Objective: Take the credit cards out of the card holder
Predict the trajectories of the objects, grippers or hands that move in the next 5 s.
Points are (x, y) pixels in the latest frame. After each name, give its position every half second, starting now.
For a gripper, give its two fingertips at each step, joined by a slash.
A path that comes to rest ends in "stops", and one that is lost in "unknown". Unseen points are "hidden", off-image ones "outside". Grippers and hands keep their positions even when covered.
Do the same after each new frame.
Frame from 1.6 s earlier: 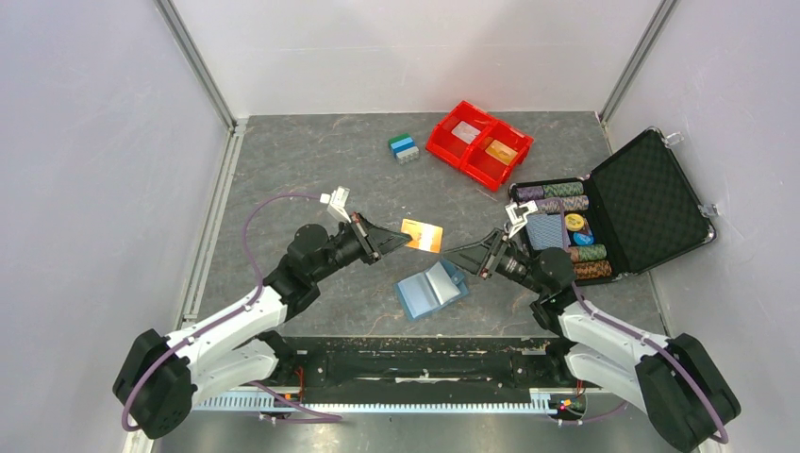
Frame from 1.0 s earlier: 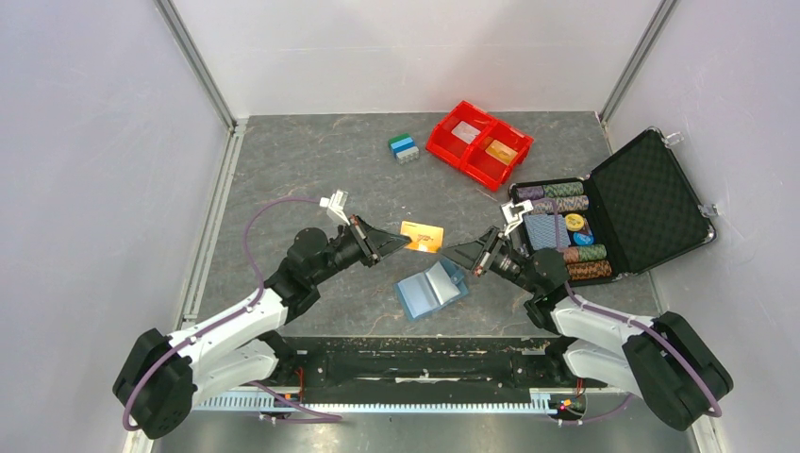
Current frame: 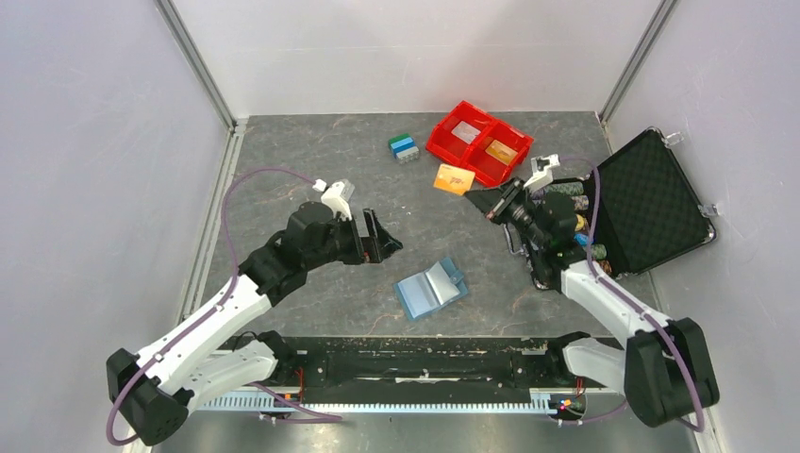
orange credit card: (454, 179) (479, 162) (500, 147) (501, 146) (501, 148) (500, 149) stops
robot's left gripper: (373, 245)/(400, 244) (340, 245)/(373, 251) (331, 242)/(365, 248) (331, 242)/(365, 248) (331, 242)/(365, 248) (331, 242)/(365, 248) (331, 242)/(365, 248) (328, 241)/(363, 246) (353, 269)/(382, 273) (341, 259)/(373, 261) (319, 250)/(353, 251)
robot's right gripper: (467, 192)/(467, 192) (496, 157)/(496, 157) (505, 149)/(505, 149) (506, 146)/(506, 146) (505, 149)/(505, 149) (506, 146)/(507, 147) (514, 137)/(516, 140) (510, 135)/(517, 139) (463, 222)/(472, 222) (428, 273)/(444, 267) (402, 298)/(426, 283)

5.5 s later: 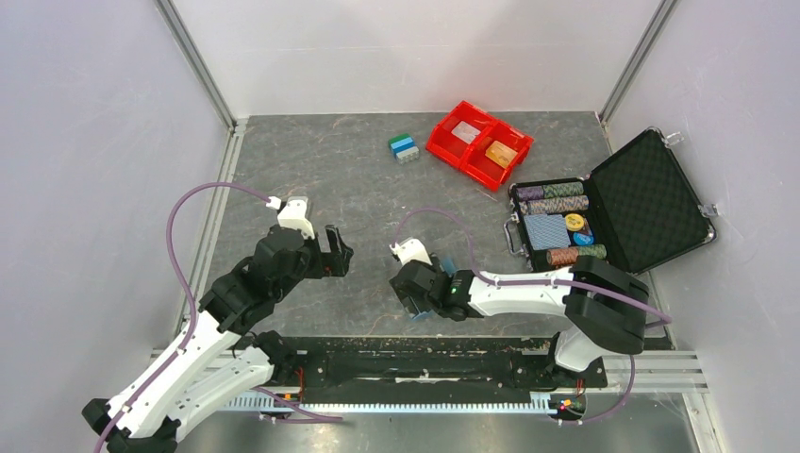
blue card holder: (431, 289) (430, 288) (430, 289) (431, 290) (431, 290) (431, 290) (428, 292) (423, 296) stops
robot's left gripper: (316, 249)/(350, 249) (317, 250)/(352, 250) (330, 260)/(362, 261) (340, 267)/(371, 267) (341, 266)/(372, 266) (341, 267)/(372, 267) (341, 267)/(372, 267) (344, 271)/(375, 271) (345, 273)/(375, 273) stops
robot's right gripper: (410, 300)/(432, 285) (409, 299)/(422, 290) (414, 295)/(422, 291) (412, 298)/(431, 289) (413, 299)/(435, 288) (412, 300)/(434, 288) (413, 298)/(431, 289) (415, 297)/(423, 293) (406, 303)/(427, 291) (409, 302)/(426, 293) (408, 301)/(416, 296)

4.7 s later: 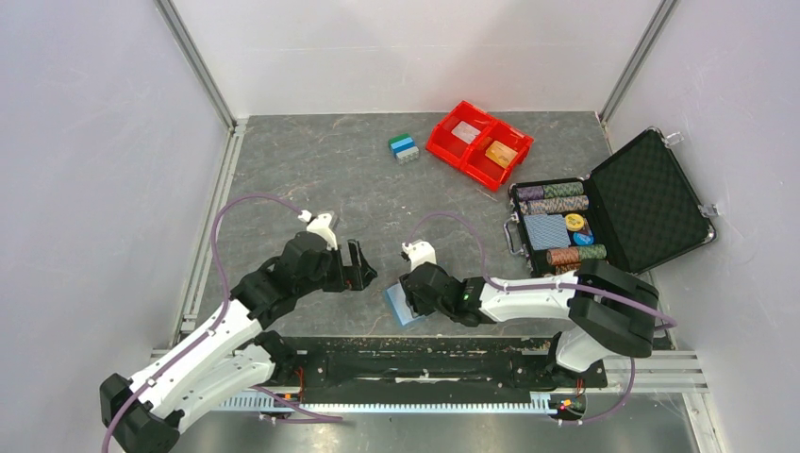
robot's left gripper: (345, 273)/(374, 272) (356, 286)/(378, 286) (389, 290)/(395, 289) (416, 286)/(420, 285) (424, 286)/(429, 286) (409, 275)/(416, 274) (365, 252)/(379, 248) (356, 277)/(371, 273) (357, 283)/(371, 279) stops
robot's right gripper: (408, 301)/(420, 294) (413, 301)/(420, 298) (412, 305)/(419, 302) (415, 301)/(430, 294) (423, 290)/(436, 284) (407, 312)/(425, 302) (396, 312)/(416, 300) (397, 313)/(417, 301) (400, 309)/(414, 300) (394, 314)/(416, 301) (396, 315)/(414, 303)

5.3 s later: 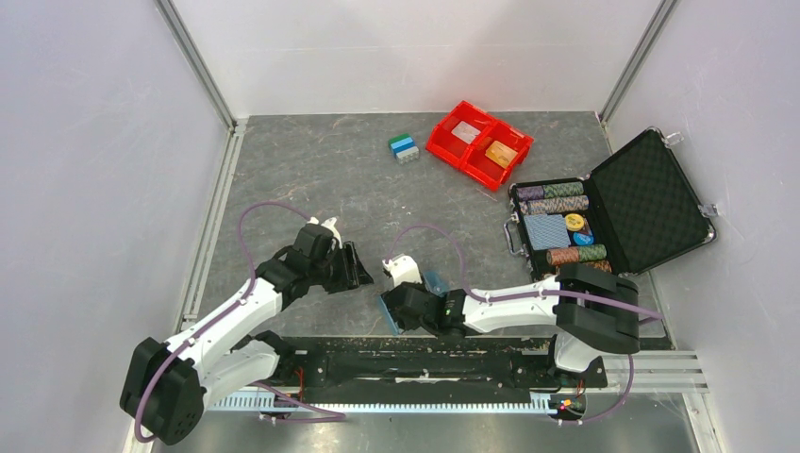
robot's left gripper: (358, 284)/(371, 281) (358, 286)/(372, 283) (366, 291)/(377, 288) (374, 294)/(381, 292) (388, 287)/(392, 286) (398, 288)/(401, 287) (410, 289)/(414, 288) (417, 284)/(421, 283) (407, 288)/(412, 287) stops
robot's right gripper: (395, 314)/(412, 303) (396, 310)/(409, 303) (400, 308)/(415, 301) (404, 306)/(414, 301) (404, 306)/(415, 302) (402, 306)/(419, 299) (418, 294)/(434, 287) (422, 291)/(434, 285) (420, 293)/(431, 288) (432, 298)/(440, 295) (429, 299)/(443, 294)

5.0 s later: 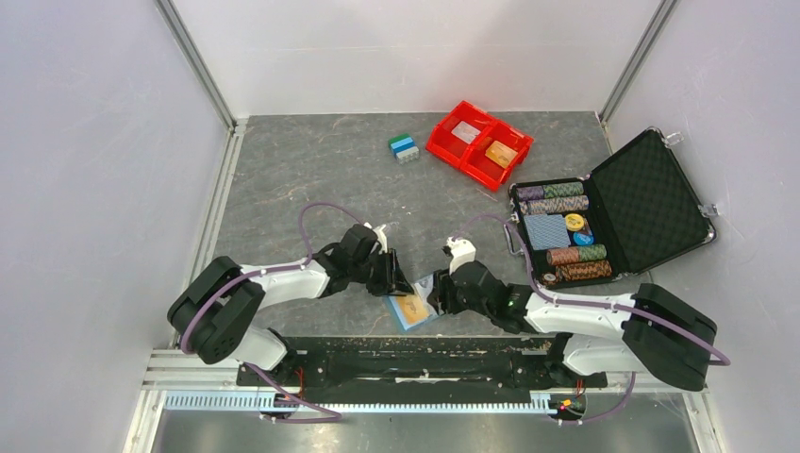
robot's left gripper: (407, 293)/(413, 291) (405, 295)/(410, 294) (404, 295)/(410, 294) (404, 295)/(410, 294) (402, 293)/(408, 292) (409, 289)/(416, 287) (415, 290)/(422, 288) (417, 287)/(424, 285) (420, 288)/(426, 286) stops

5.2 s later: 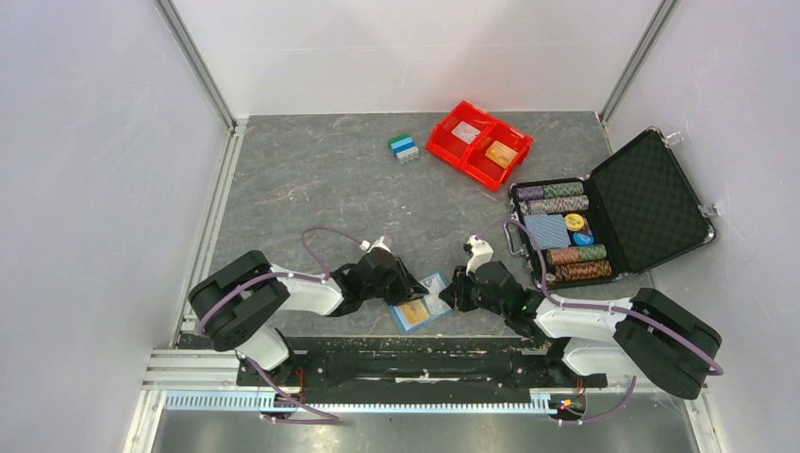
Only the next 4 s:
silver credit card: (432, 297) (430, 297) (428, 298) (422, 300) (416, 302) stops
robot's left gripper: (424, 293)/(427, 291) (424, 294)/(424, 294) (418, 296)/(418, 296) (412, 297)/(412, 297) (406, 300)/(406, 300) (406, 306)/(406, 306) (409, 307)/(409, 307) (410, 307)/(410, 307) (404, 304)/(407, 304)
robot's right gripper: (440, 295)/(444, 294) (439, 296)/(443, 295) (440, 296)/(445, 295) (441, 296)/(446, 295) (432, 292)/(440, 287) (422, 286)/(428, 277) (419, 297)/(420, 286) (417, 303)/(416, 295) (418, 297)/(418, 297)

